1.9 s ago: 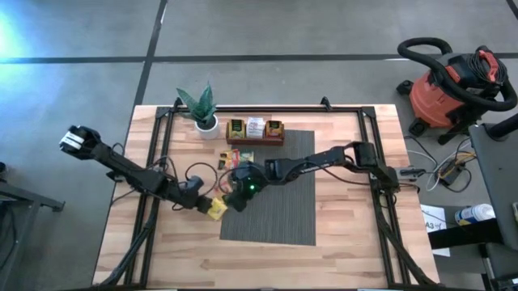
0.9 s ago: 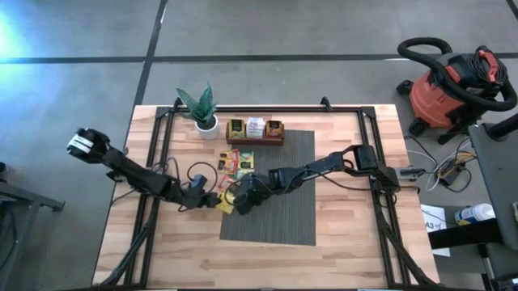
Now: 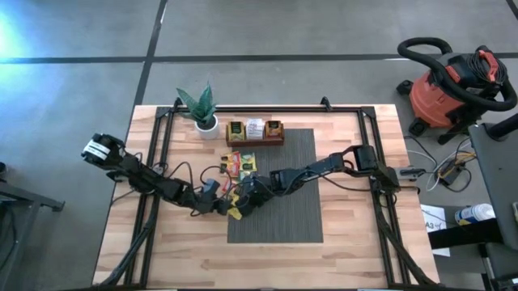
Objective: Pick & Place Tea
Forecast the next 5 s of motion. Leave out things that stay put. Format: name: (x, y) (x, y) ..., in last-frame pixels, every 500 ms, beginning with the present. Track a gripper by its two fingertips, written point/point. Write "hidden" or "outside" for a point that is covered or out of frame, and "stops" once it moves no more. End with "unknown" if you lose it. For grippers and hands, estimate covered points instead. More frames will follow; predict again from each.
yellow-green tea packet: (234, 210) (234, 200) (248, 164) (255, 144) (251, 146) (250, 147) (250, 146) (247, 146) (240, 154) (241, 163) (247, 163)
robot's left gripper: (229, 204)/(233, 206) (230, 199)/(233, 200) (221, 165)/(223, 165) (229, 151)/(229, 148) (239, 151)/(238, 147) (246, 150)/(246, 148) (246, 151)/(246, 151) (244, 141)/(244, 141) (230, 168)/(230, 168) (235, 172)/(235, 172) (248, 172)/(248, 172)
robot's right gripper: (241, 207)/(244, 205) (239, 200)/(239, 200) (262, 150)/(262, 150) (258, 147)/(258, 147) (256, 152)/(256, 152) (256, 152)/(256, 152) (256, 152)/(256, 152) (255, 153)/(255, 152) (256, 174)/(258, 168) (250, 173)/(250, 166) (252, 173)/(252, 166)

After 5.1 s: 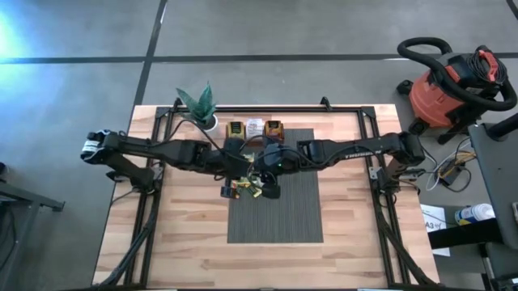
yellow-green tea packet: (248, 163) (248, 163) (245, 158) (241, 145) (236, 133) stops
robot's left gripper: (249, 170)/(249, 170) (248, 171)/(248, 171) (240, 161)/(240, 162) (216, 151)/(220, 156) (200, 135)/(204, 139) (196, 129)/(200, 131) (194, 126)/(198, 128) stops
robot's right gripper: (253, 173)/(253, 166) (254, 171)/(254, 168) (247, 163)/(247, 163) (244, 141)/(244, 141) (237, 127)/(237, 127) (238, 126)/(238, 126) (237, 127)/(237, 127) (235, 127)/(235, 127) (235, 128)/(235, 127) (237, 124)/(238, 122) (241, 125)/(242, 122)

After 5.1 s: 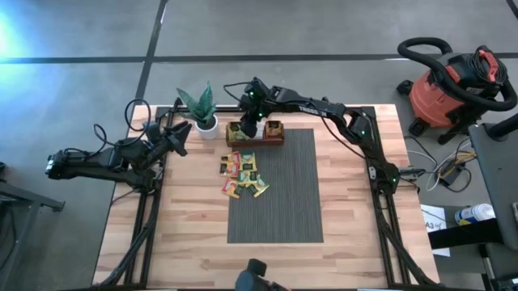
yellow-green tea packet: (237, 131) (238, 131) (237, 132) (235, 135) (235, 132) (235, 130) (231, 125) (216, 117) (208, 124) (209, 124) (214, 122)
robot's left gripper: (193, 125)/(197, 127) (193, 125)/(197, 127) (193, 125)/(197, 128) (193, 125)/(197, 128) (193, 125)/(197, 128) (193, 125)/(197, 128) (198, 132)/(202, 134) (213, 135)/(216, 136) (220, 129)/(221, 131) (219, 127)/(221, 129) (220, 131)/(222, 133)
robot's right gripper: (239, 124)/(240, 121) (238, 126)/(239, 123) (237, 121)/(237, 121) (235, 128)/(235, 128) (229, 124)/(229, 124) (231, 128)/(231, 128) (230, 115)/(230, 115) (215, 103)/(215, 103) (210, 112)/(210, 112) (213, 115)/(213, 115) (220, 116)/(220, 116)

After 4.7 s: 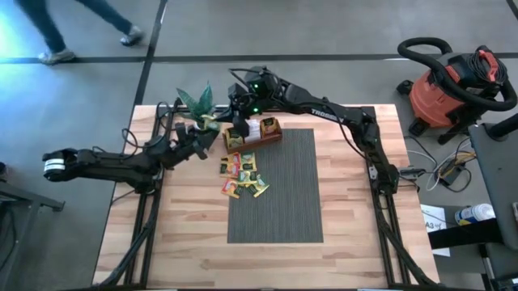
yellow-green tea packet: (210, 124) (217, 120) (227, 131) (229, 132) (232, 133) stops
robot's left gripper: (218, 126)/(220, 129) (220, 135)/(223, 137) (220, 137)/(222, 139) (212, 150)/(215, 152) (211, 148)/(214, 149) (210, 147)/(213, 148) (210, 146)/(213, 148) (210, 146)/(213, 147) (211, 145)/(213, 146) (213, 150)/(217, 152) (218, 148)/(223, 148)
robot's right gripper: (217, 120)/(217, 120) (221, 111)/(221, 111) (229, 121)/(229, 121) (233, 125)/(233, 125) (235, 124)/(235, 124) (236, 124)/(236, 124) (236, 126)/(236, 126) (234, 128)/(235, 127) (233, 124)/(234, 122) (272, 120)/(274, 118) (288, 121)/(291, 120)

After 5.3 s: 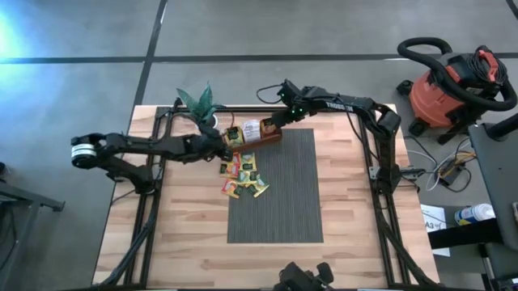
yellow-green tea packet: (234, 136) (237, 134) (239, 132) (244, 131) (245, 133) stops
orange tea packet: (232, 189) (232, 189) (232, 189) (232, 189) (232, 189) (232, 189) (232, 189) (235, 190) (241, 193) (244, 196) (246, 196)
wooden tea box: (253, 137) (255, 136) (258, 136) (262, 135) stops
robot's left gripper: (221, 144)/(226, 146) (218, 145)/(224, 147) (223, 141)/(228, 143) (228, 136)/(233, 138) (222, 138)/(227, 141) (219, 152)/(223, 156) (223, 179)/(224, 184) (225, 187)/(226, 192) (232, 196)/(234, 201) (236, 199)/(237, 204) (241, 198)/(242, 203)
robot's right gripper: (286, 121)/(288, 120) (286, 121)/(288, 120) (282, 131)/(285, 130) (293, 131)/(295, 129) (292, 133)/(293, 132) (287, 142)/(289, 140) (270, 165)/(272, 163) (243, 181)/(247, 180) (246, 196)/(251, 194) (249, 193)/(254, 190) (250, 193)/(254, 190)

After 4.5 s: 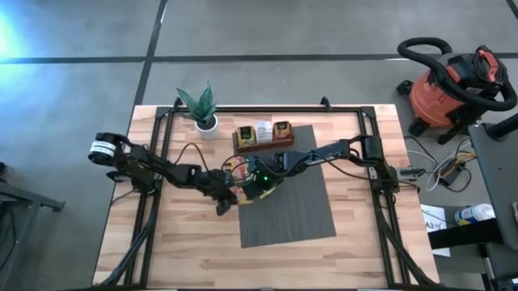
orange tea packet: (244, 196) (246, 196) (248, 196) (248, 192) (248, 185) hidden (278, 128) hidden hidden hidden hidden
robot's left gripper: (236, 199)/(237, 204) (241, 198)/(242, 203) (241, 197)/(242, 202) (241, 196)/(242, 201) (250, 192)/(251, 197) (251, 188)/(252, 193) (246, 186)/(248, 191) stops
robot's right gripper: (249, 193)/(254, 190) (250, 193)/(254, 190) (253, 195)/(256, 193) (253, 195)/(254, 194) (253, 177)/(253, 177) (269, 129)/(269, 129) (283, 118)/(283, 118) (286, 128)/(286, 128) (281, 131)/(281, 131) (281, 132)/(281, 130) (281, 132)/(280, 127)

